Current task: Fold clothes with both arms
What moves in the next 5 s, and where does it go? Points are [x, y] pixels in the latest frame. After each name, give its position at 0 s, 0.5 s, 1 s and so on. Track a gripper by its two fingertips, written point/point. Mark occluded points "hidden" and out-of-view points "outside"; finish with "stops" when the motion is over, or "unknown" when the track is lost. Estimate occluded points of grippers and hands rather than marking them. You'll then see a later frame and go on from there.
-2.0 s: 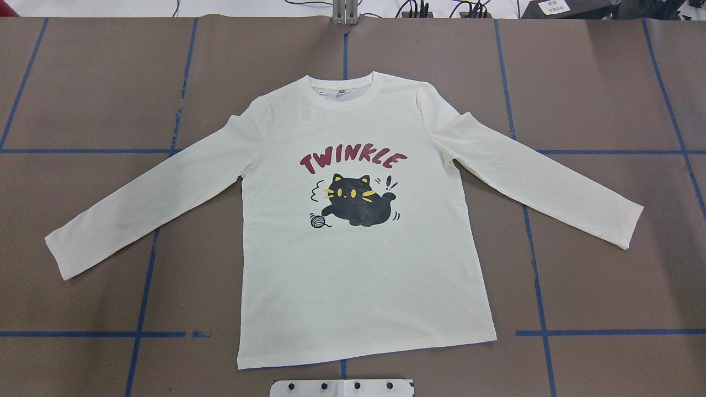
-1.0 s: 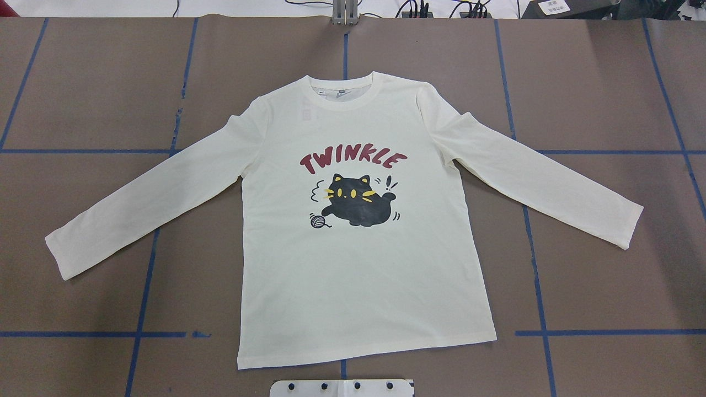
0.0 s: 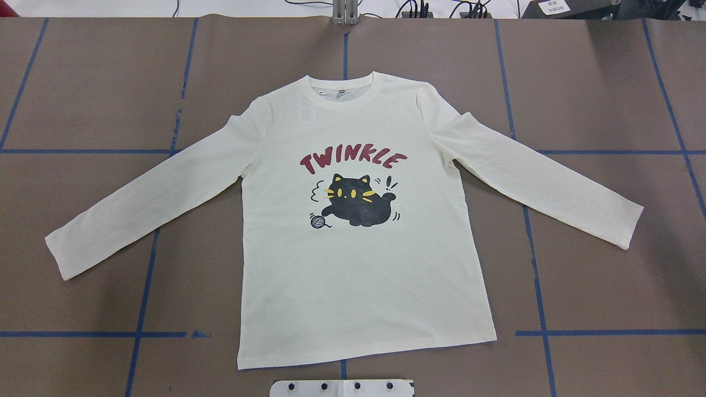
robot's right gripper: outside outside [672, 105]/outside [623, 155]/[657, 155] [623, 201]/[648, 201] [625, 207]/[649, 206] [622, 205]/[645, 205] [620, 203]/[643, 203] [623, 205]/[646, 205] stops

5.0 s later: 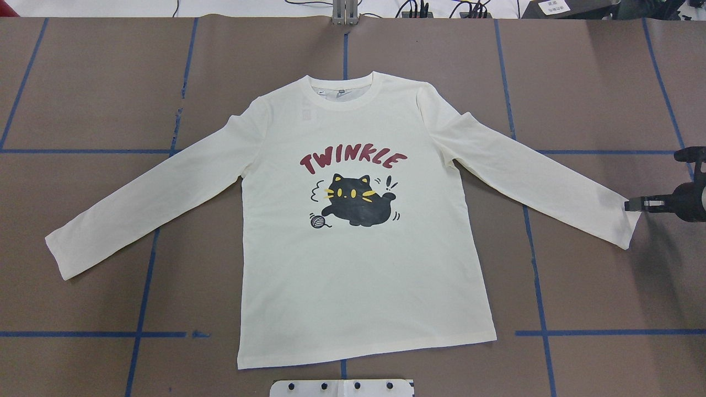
white long-sleeve cat shirt: [349, 218] [349, 218] [348, 218] [346, 218] [343, 218] [340, 218] [334, 220] stops
robot's right gripper: [625, 207]/[645, 206] [626, 207]/[643, 207] [632, 204]/[632, 204] [622, 194]/[622, 194] [584, 157]/[584, 157] [498, 92]/[498, 92] [378, 56]/[379, 56] [292, 99]/[292, 99] [247, 124]/[247, 124] [215, 118]/[239, 120] [236, 68]/[284, 75]

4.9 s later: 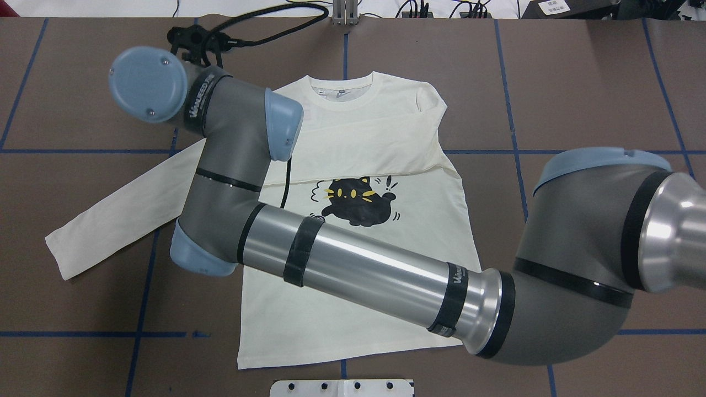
white long-sleeve cat shirt: [330, 223] [330, 223] [330, 223] [330, 223] [330, 223] [330, 223] [330, 223] [331, 222] [337, 221] [343, 219] [351, 220]
robot's left gripper: outside outside outside/[23, 177] [22, 210]/[52, 233] [44, 246]/[71, 272] [56, 255]/[79, 278] [63, 260]/[76, 273] [73, 262]/[74, 263] [104, 206]/[105, 207] [179, 130]/[180, 130] [274, 82]/[276, 82]
robot's right gripper: [220, 83]/[267, 90] [323, 33]/[372, 34] [467, 42]/[512, 34] [569, 68]/[610, 56] [590, 80]/[631, 68] [595, 86]/[637, 74] [595, 86]/[637, 74] [595, 86]/[638, 74] [602, 91]/[643, 79] [634, 86]/[674, 71] [647, 83]/[687, 69]

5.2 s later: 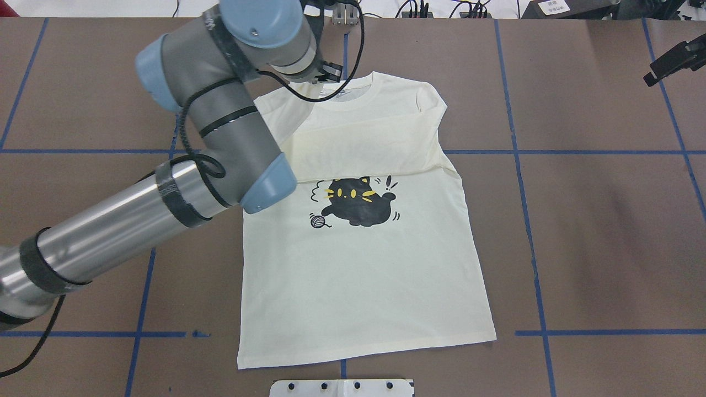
robot's left gripper: [309, 80]/[310, 80] [371, 115]/[372, 115] [395, 139]/[396, 139] [415, 153]/[416, 153] [424, 144]/[445, 150] [348, 116]/[387, 130] [238, 97]/[274, 119] [171, 109]/[209, 131] [158, 112]/[195, 133] stops
robot's right gripper: [648, 82]/[688, 68] [650, 81]/[690, 67] [650, 81]/[690, 67] [649, 81]/[690, 67] [646, 78]/[686, 64] [588, 73]/[627, 60] [496, 86]/[538, 77] [412, 115]/[454, 105] [357, 137]/[392, 127] [371, 148]/[401, 134] [386, 153]/[414, 137]

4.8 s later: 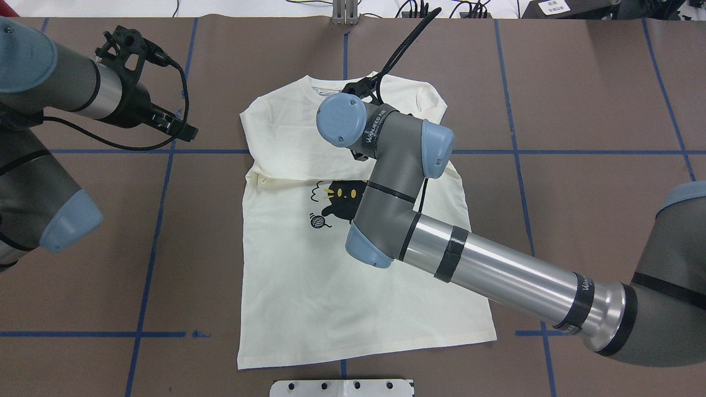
robot's right gripper: [380, 151]/[409, 135] [388, 154]/[414, 138] [396, 152]/[415, 138] [397, 141]/[399, 139] [380, 153]/[396, 145] [385, 157]/[399, 150] [383, 160]/[399, 153] [388, 162]/[403, 155] [397, 156]/[398, 154] [402, 145]/[402, 145] [394, 135]/[405, 131]

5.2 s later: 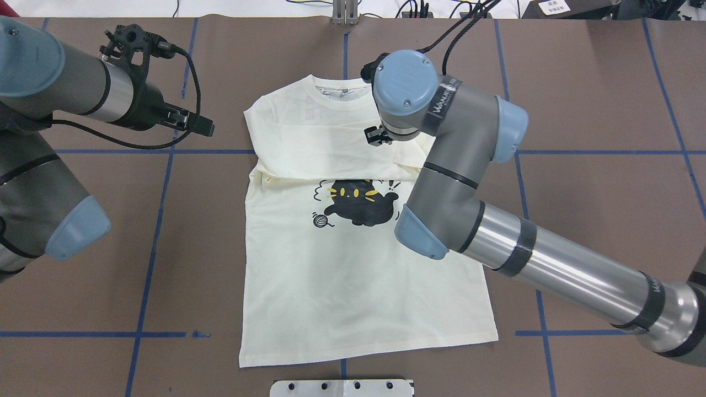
robot's left gripper: [172, 119]/[213, 131] [200, 157]/[243, 158] [223, 230]/[267, 222] [241, 314]/[274, 299] [229, 348]/[259, 337] [228, 355]/[254, 346] [229, 359]/[254, 351] [235, 365]/[253, 360] stops
robot's right gripper: [390, 142]/[416, 133] [415, 166]/[462, 167] [432, 218]/[476, 233] [443, 257]/[483, 278] [442, 260]/[482, 280] stops

